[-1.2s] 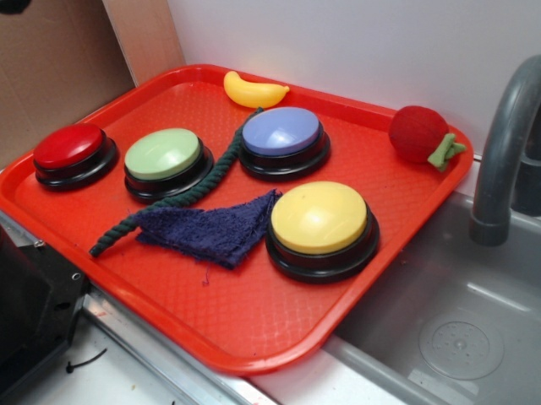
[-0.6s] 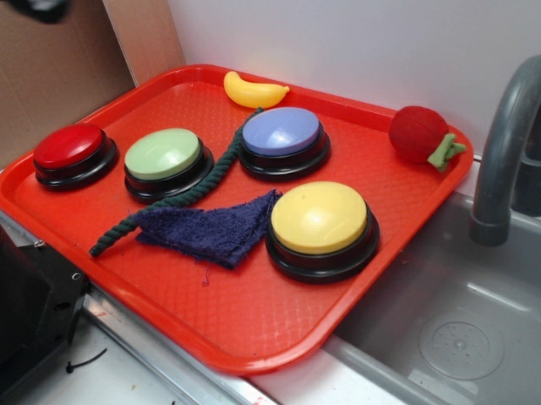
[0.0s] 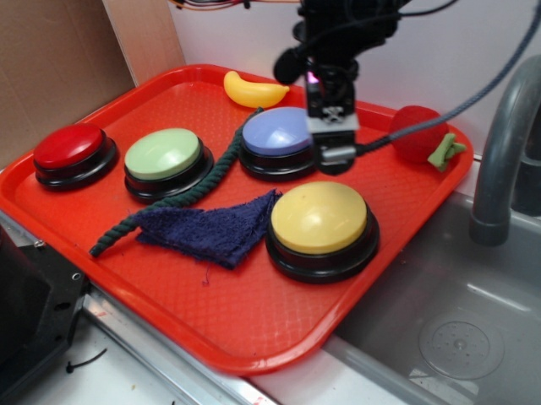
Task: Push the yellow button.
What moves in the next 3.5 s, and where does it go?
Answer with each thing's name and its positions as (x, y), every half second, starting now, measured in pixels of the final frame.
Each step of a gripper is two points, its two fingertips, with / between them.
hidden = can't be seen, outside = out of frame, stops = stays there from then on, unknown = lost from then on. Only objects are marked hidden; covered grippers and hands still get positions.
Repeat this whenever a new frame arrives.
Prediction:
robot's right gripper: (336, 107)/(345, 161) (330, 166)/(333, 220) (308, 181)/(311, 235) (348, 195)/(355, 248) (335, 192)/(337, 245) (303, 151)/(308, 204) (275, 119)/(281, 171) (264, 103)/(270, 153)

